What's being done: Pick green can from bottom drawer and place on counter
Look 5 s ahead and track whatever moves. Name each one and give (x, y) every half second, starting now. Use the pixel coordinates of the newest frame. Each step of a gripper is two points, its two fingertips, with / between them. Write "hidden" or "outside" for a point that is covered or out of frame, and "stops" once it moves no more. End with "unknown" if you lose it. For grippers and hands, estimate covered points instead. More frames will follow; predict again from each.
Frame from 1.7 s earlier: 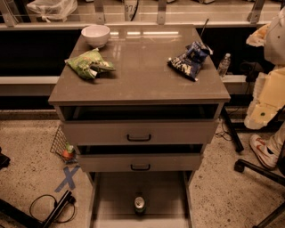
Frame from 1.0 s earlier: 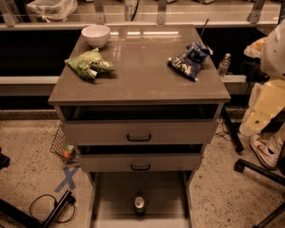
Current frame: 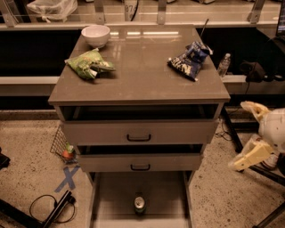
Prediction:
robot gripper: (241, 104)/(230, 166) (240, 108)/(230, 170) (239, 112)/(231, 175) (209, 136)/(197, 193) (187, 153)/(173, 204) (173, 164)/(160, 210) (170, 171)/(156, 215) (164, 173)/(151, 215) (155, 179)/(144, 217) (147, 186)/(140, 215) (140, 194)/(136, 212)

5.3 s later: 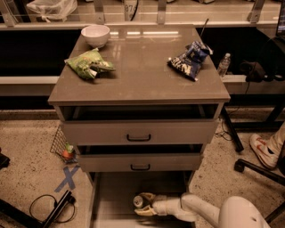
green can: (139, 205) (138, 205) (139, 200) (141, 193) (146, 184) (150, 171) (151, 166) (150, 165) (152, 156) (155, 129) (159, 90)
robot gripper: (139, 194)/(135, 211) (138, 194)/(134, 211) (140, 190)/(134, 207) (143, 182)/(136, 200) (148, 171)/(141, 189) (152, 158)/(144, 175) (154, 153)/(146, 170) (153, 151)/(144, 168) (155, 141)/(145, 159) (159, 114)/(147, 129) (163, 75)/(148, 89)

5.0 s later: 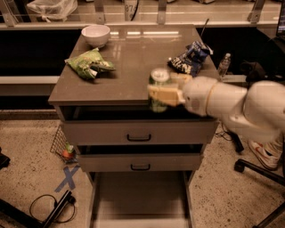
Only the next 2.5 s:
green can: (159, 90) (160, 70) (163, 60) (164, 63) (166, 66) (167, 68)
robot gripper: (163, 75)/(148, 89) (164, 56)/(148, 68) (167, 45)/(153, 57) (169, 50)/(154, 61) (170, 55)/(156, 65) (171, 58)/(157, 67)

